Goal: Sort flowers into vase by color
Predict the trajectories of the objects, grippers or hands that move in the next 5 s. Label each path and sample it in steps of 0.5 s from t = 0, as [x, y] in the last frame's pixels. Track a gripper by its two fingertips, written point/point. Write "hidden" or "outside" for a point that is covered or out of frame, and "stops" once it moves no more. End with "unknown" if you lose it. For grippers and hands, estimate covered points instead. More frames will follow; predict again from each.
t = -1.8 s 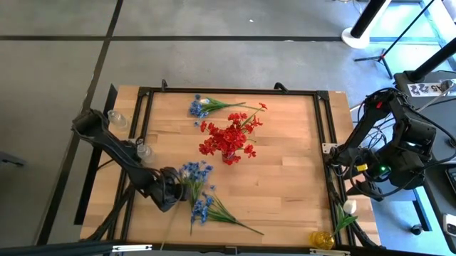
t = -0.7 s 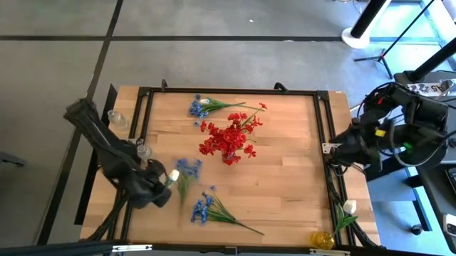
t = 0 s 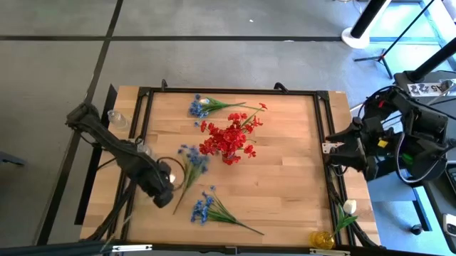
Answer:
white tulip: [148, 203] [185, 204] [236, 188] [241, 191] [241, 182] [275, 197] [321, 223] [338, 236] [340, 243] [331, 237] [326, 234]
robot's left gripper: [153, 193]/[153, 193] [189, 205]/[189, 205] [237, 193]/[237, 193] [243, 188]/[243, 188] [244, 183]/[244, 184] [226, 184]/[225, 192] [220, 184]/[218, 193] [219, 185]/[217, 194] [222, 175]/[221, 181] [224, 161]/[225, 167] [184, 119]/[189, 120]
robot's right gripper: [327, 156]/[325, 140] [323, 166]/[322, 148] [292, 187]/[294, 166] [243, 192]/[242, 176] [238, 176]/[238, 173] [259, 188]/[259, 188] [320, 237]/[320, 237] [337, 243]/[337, 243] [341, 246]/[340, 245] [354, 243]/[345, 231] [374, 231]/[357, 215]

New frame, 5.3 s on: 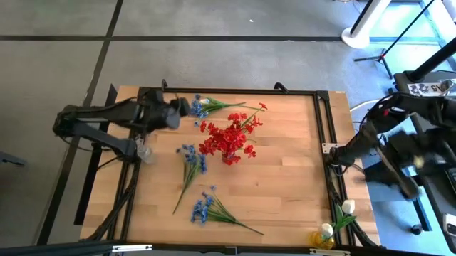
white tulip: [225, 105] [225, 105] [225, 105] [225, 105] [225, 105] [224, 105] [221, 108] [219, 110] [210, 87] [202, 80] [203, 87]
blue flower bunch: [209, 107] [209, 107] [209, 107] [205, 113] [200, 122] [199, 123] stops
robot's left gripper: [175, 103]/[181, 101] [189, 87]/[193, 84] [204, 99]/[207, 95] [205, 106]/[209, 102] [204, 97]/[208, 95] [216, 99]/[219, 95] [212, 106]/[215, 101] [207, 106]/[208, 105] [201, 78]/[201, 78] [191, 63]/[191, 63] [205, 92]/[205, 92]
robot's right gripper: [348, 179]/[339, 161] [301, 112]/[308, 101] [285, 96]/[295, 87] [285, 85]/[295, 77] [283, 88]/[293, 79] [281, 89]/[291, 82] [281, 90]/[291, 82] [281, 93]/[290, 86] [272, 93]/[279, 83] [247, 91]/[252, 80] [207, 108]/[209, 97]

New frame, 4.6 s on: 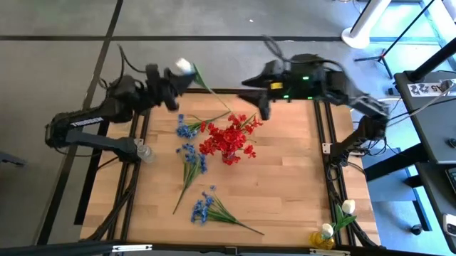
white tulip: [201, 81] [204, 89] [207, 95] [216, 75] [242, 87] [282, 184] [328, 251] [333, 248] [336, 250] [340, 251] [346, 250]
robot's left gripper: [196, 75]/[196, 75] [205, 92]/[205, 92] [205, 92]/[205, 92] [193, 93]/[193, 100] [173, 92]/[171, 100] [180, 132]/[173, 142] [197, 170]/[191, 180] [197, 171]/[191, 180] [197, 171]/[191, 181] [198, 170]/[192, 179] [199, 168]/[194, 177]
robot's right gripper: [236, 95]/[240, 84] [204, 108]/[207, 97] [204, 97]/[204, 95] [211, 74]/[211, 74] [239, 75]/[239, 75] [270, 187]/[270, 187] [316, 255]/[316, 255] [329, 255]/[329, 255] outside outside outside

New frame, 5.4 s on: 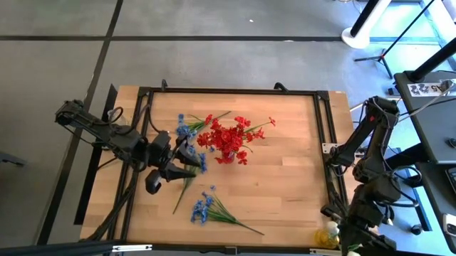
white tulip: [332, 234] [334, 232] [336, 230] [338, 230] [336, 229] [335, 229] [332, 227] [337, 223] [337, 231] [337, 235] [337, 235]
white tulip: [349, 249] [351, 250] [354, 251] [354, 252] [353, 252] [350, 252] [342, 248] [339, 245] [337, 247] stops
white tulip: [334, 228] hidden hidden hidden hidden hidden hidden [357, 229] [361, 226] [364, 224] [365, 223]
robot's left gripper: [200, 167]/[195, 175] [201, 165]/[196, 174] [201, 164]/[197, 172] [202, 164]/[197, 173] [204, 157]/[201, 165] [205, 157]/[202, 164] [206, 154]/[204, 161] [207, 151]/[205, 159] [209, 156]/[207, 163] [207, 176]/[207, 181] [177, 176]/[183, 179]
robot's right gripper: outside outside outside outside outside outside [345, 254]/[341, 252] [359, 249]/[347, 241] [362, 234]/[350, 224] [330, 195]/[324, 184] [306, 157]/[306, 145]

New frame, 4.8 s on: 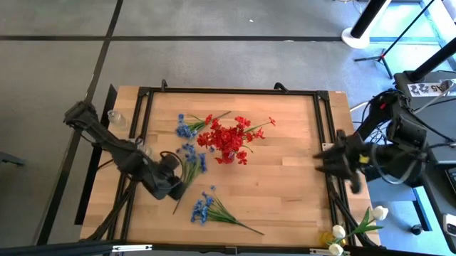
blue flower bunch: [190, 169] [190, 169] [189, 169] [180, 144] [171, 119] [162, 100] [155, 105] [148, 110] stops
robot's left gripper: [178, 182]/[182, 185] [179, 173]/[188, 175] [185, 174]/[191, 175] [187, 160]/[188, 160] [174, 125]/[175, 125] [169, 98]/[169, 99] [165, 112]/[165, 112] [150, 120]/[150, 120] stops
robot's right gripper: [314, 168]/[312, 158] [303, 164]/[303, 149] [301, 170]/[301, 154] [301, 168]/[301, 152] [300, 165]/[301, 150] [298, 155]/[302, 140] [299, 156]/[303, 142] [299, 148]/[304, 135] [300, 140]/[306, 129] stops

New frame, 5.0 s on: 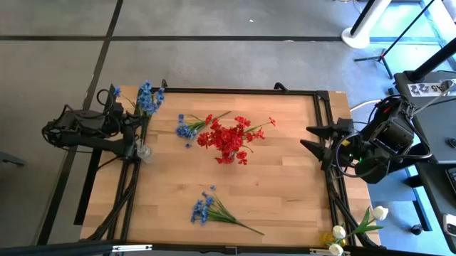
blue flower bunch: [145, 110] [150, 112] [153, 110] [155, 111] [156, 115] [157, 117] [159, 120] [160, 125] [157, 131] [153, 137] [149, 143]
clear glass vase: [145, 153] [147, 153] [153, 156] [155, 156] [155, 156] [159, 158] [165, 159] [166, 159] [164, 162] [162, 166] [159, 170]
robot's left gripper: [149, 119]/[149, 119] [153, 124]/[153, 124] [158, 122]/[158, 122] [157, 123]/[157, 123] [157, 125]/[157, 125] [160, 127]/[160, 127] [164, 130]/[164, 130] [165, 132]/[165, 134] [161, 141]/[160, 145] [154, 144]/[155, 149] [148, 156]/[150, 160]
robot's right gripper: [300, 141]/[306, 129] [300, 141]/[306, 129] [301, 140]/[307, 128] [300, 141]/[306, 130] [300, 143]/[305, 132] [301, 141]/[306, 130] [302, 135]/[308, 125] [303, 133]/[309, 124] [309, 126]/[314, 118] [309, 127]/[314, 116] [302, 134]/[309, 122]

